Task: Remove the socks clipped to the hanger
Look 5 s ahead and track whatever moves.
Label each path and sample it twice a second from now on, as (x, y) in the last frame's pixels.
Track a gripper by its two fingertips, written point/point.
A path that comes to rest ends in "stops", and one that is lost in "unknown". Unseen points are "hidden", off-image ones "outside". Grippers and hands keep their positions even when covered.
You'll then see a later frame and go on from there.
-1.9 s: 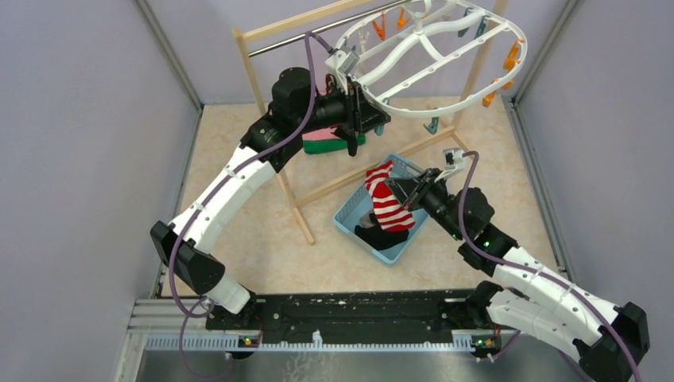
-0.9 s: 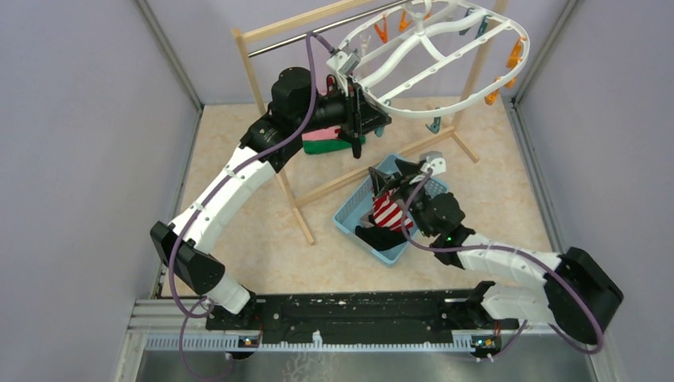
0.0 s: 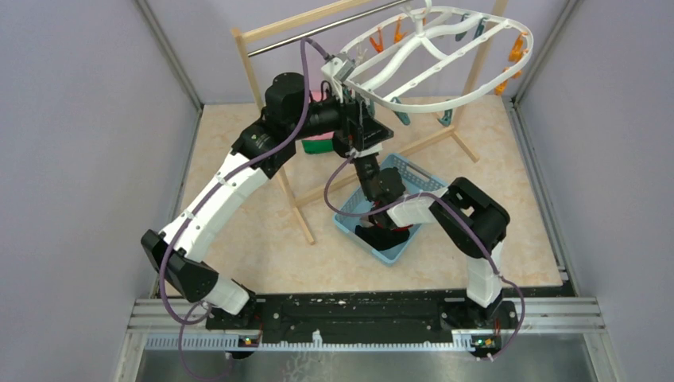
black sock: (349, 135) (374, 154) (382, 169) (383, 175) (380, 176) (381, 177) (383, 177) (385, 177) (386, 176) (384, 198) (386, 222)
red and white striped sock: (337, 111) (345, 121) (347, 135) (356, 143) (345, 133) (345, 132) (346, 131) (347, 131) (347, 131) (355, 132) (366, 139)
white round clip hanger: (437, 59) (437, 53) (433, 52) (434, 48) (429, 47) (428, 46) (429, 46) (430, 45) (432, 44) (437, 44) (447, 46)
robot's left gripper: (372, 116)/(392, 131) (347, 155)/(365, 176) (349, 153)/(367, 174) (360, 175)/(368, 194) (370, 196)/(370, 196) (378, 200)/(378, 200) (379, 198)/(379, 198) (379, 197)/(379, 197) (380, 196)/(380, 196) (385, 188)/(385, 188) (377, 175)/(389, 202)
robot's right gripper: (349, 125)/(349, 125) (376, 145)/(377, 145) (381, 163)/(382, 163) (376, 180)/(377, 179) (373, 172)/(381, 167) (366, 138)/(384, 132) (369, 121)/(385, 117) (377, 111)/(388, 108) (383, 106)/(388, 105) (393, 104)/(398, 103) (411, 104)/(416, 103)

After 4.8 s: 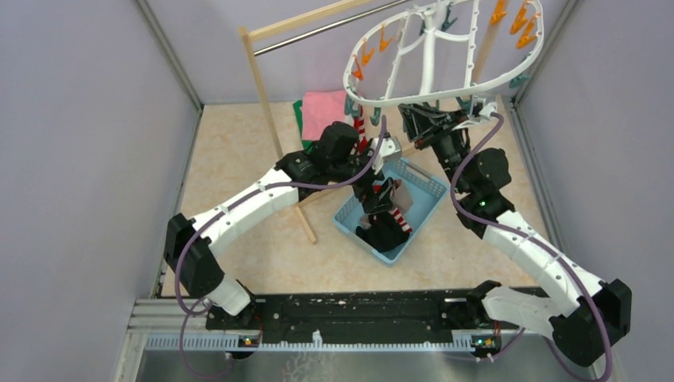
red and white striped sock: (360, 134) (378, 151) (352, 130) (347, 118) (346, 115) (360, 139) (375, 163) (379, 175) (374, 179) stops
white sock: hidden hidden hidden hidden hidden hidden (339, 110) (356, 132) (345, 116) (350, 134) (351, 129)
robot's left gripper: (384, 179)/(394, 206) (357, 157)/(373, 186) (341, 153)/(358, 178) (327, 160)/(340, 179) (323, 159)/(335, 176) (321, 154)/(333, 170) (321, 153)/(331, 166) (332, 156)/(346, 182) (349, 171)/(358, 193) (361, 171)/(366, 188) (361, 167)/(369, 191)
robot's right gripper: (403, 104)/(408, 103) (419, 106)/(425, 105) (392, 158)/(413, 149) (344, 160)/(368, 150) (341, 118)/(341, 117) (362, 142)/(363, 141) (382, 164)/(383, 163) (391, 182)/(391, 182) (379, 179)/(379, 178) stops

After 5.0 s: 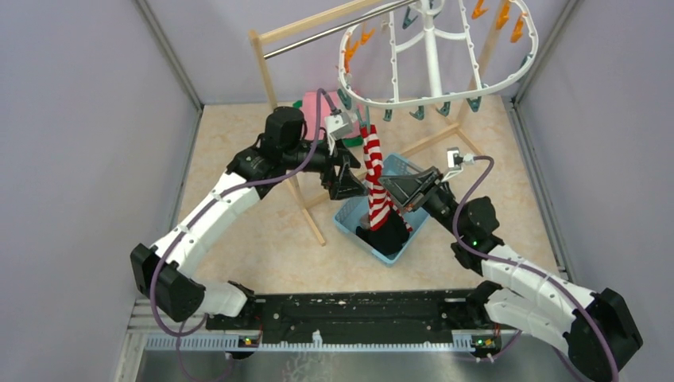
red and white striped sock: (374, 178) (375, 176) (374, 175) (370, 173) (365, 169) (363, 166) (360, 165) (361, 162) (362, 174) (363, 188) (375, 191)
robot's left gripper: (361, 166)/(369, 191) (367, 136)/(381, 154) (369, 114)/(387, 129) (363, 109)/(379, 118) (355, 114)/(373, 124) (357, 110)/(371, 117) (360, 110)/(368, 114) (361, 109)/(367, 112) (361, 109)/(370, 113) (365, 109)/(367, 110) (367, 109)/(367, 109)
robot's right gripper: (379, 176)/(379, 176) (379, 181)/(379, 181) (376, 182)/(377, 182) (370, 175)/(371, 175) (366, 170)/(366, 170) (363, 171)/(363, 171) (359, 172)/(359, 172) (362, 172)/(362, 172) (367, 172)/(367, 172) (364, 173)/(365, 173) (376, 176)/(376, 176)

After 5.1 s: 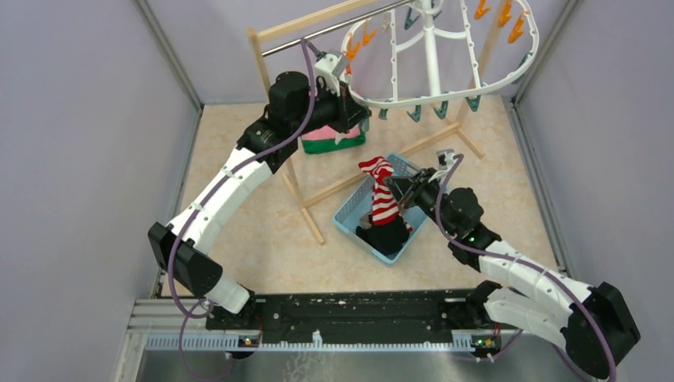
red and white striped sock: (382, 189) (390, 204) stops
white sock: (347, 119) (351, 123) (352, 123) (362, 125) (373, 147) (367, 157) (362, 167) (359, 174) (362, 173) (364, 172) (368, 174)
white round clip hanger: (440, 47) (441, 49) (442, 49) (445, 51) (457, 50) (445, 54) (434, 58) (426, 60) (416, 61) stops
robot's left gripper: (368, 110)/(368, 110) (371, 113)/(371, 113) (373, 114)/(373, 114) (356, 112)/(378, 125) (336, 138)/(357, 157) (342, 150)/(359, 171) (347, 165)/(356, 183) (353, 178)/(353, 179) (349, 178)/(355, 200) (348, 173)/(351, 197) (356, 182)/(356, 182)
robot's right gripper: (384, 177)/(386, 177) (384, 179)/(402, 177) (345, 149)/(370, 137) (347, 111)/(348, 111) (373, 144)/(374, 144) (360, 147)/(360, 147) (350, 159)/(350, 159) (350, 162)/(350, 161) (353, 162)/(353, 162) (355, 166)/(355, 166) (356, 168)/(355, 167)

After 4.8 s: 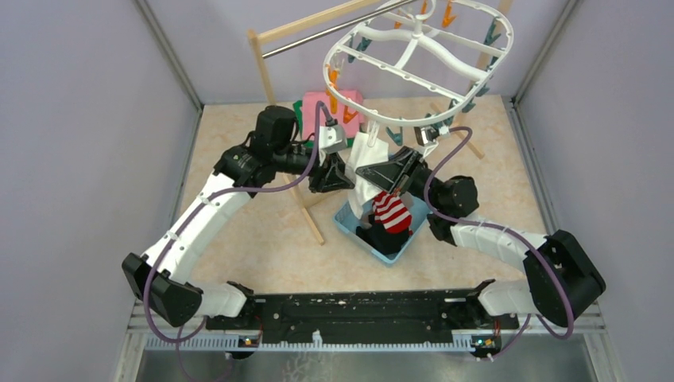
robot's left gripper: (354, 177)/(355, 186) (361, 185)/(361, 185) (365, 186)/(365, 186) (365, 188)/(365, 188) (365, 189)/(365, 189) (364, 188)/(364, 188) (363, 187)/(363, 187) (362, 187)/(362, 187) (362, 186)/(362, 186) (364, 185)/(364, 185) (364, 180)/(364, 180)
robot's right gripper: (356, 168)/(356, 168) (368, 158)/(368, 152) (364, 143)/(366, 139) (362, 130)/(357, 127) (360, 127)/(354, 127) (371, 120)/(364, 120) (372, 123)/(366, 123) (374, 122)/(370, 122) (374, 122)/(371, 122) (382, 138)/(375, 135) (381, 174)/(384, 164)

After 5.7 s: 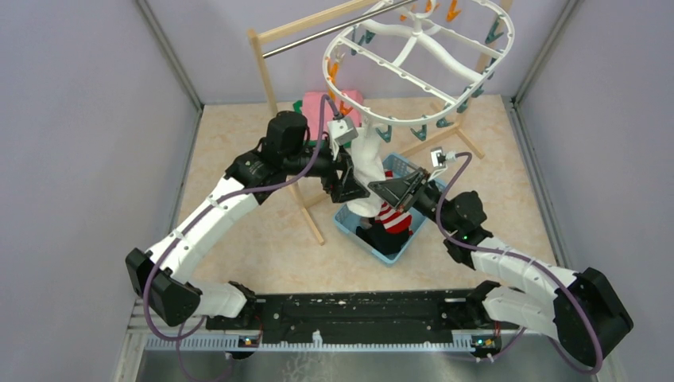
white sock: (366, 172) (365, 171) (363, 172) (360, 173) (358, 173) (355, 173) (367, 181) (383, 192) (399, 202) (405, 205) (405, 205)
white round clip hanger: (418, 59) (419, 59) (420, 59) (420, 59) (422, 59) (423, 59) (423, 59) (421, 58) (420, 58) (412, 53) (404, 49)
wooden rack with metal rail: (381, 110) (381, 110) (381, 110) (381, 110) (381, 110) (381, 110) (381, 110) (381, 110) (381, 110) (371, 102) (364, 97)
robot's left gripper: (360, 170)/(370, 193) (360, 130)/(376, 151) (366, 119)/(381, 135) (372, 119)/(380, 127) (369, 117)/(381, 126) (371, 119)/(375, 122) (368, 117)/(372, 120) (357, 113)/(377, 129) (329, 172)/(345, 196) (267, 181)/(287, 195) (256, 185)/(274, 200)
robot's right gripper: (369, 183)/(370, 182) (367, 184)/(367, 184) (366, 187)/(366, 187) (360, 184)/(360, 184) (355, 184)/(355, 184) (353, 185)/(354, 185) (364, 186)/(364, 186) (388, 195)/(388, 195) (385, 195)/(408, 196) (416, 187)/(446, 194) (453, 167)/(483, 181)

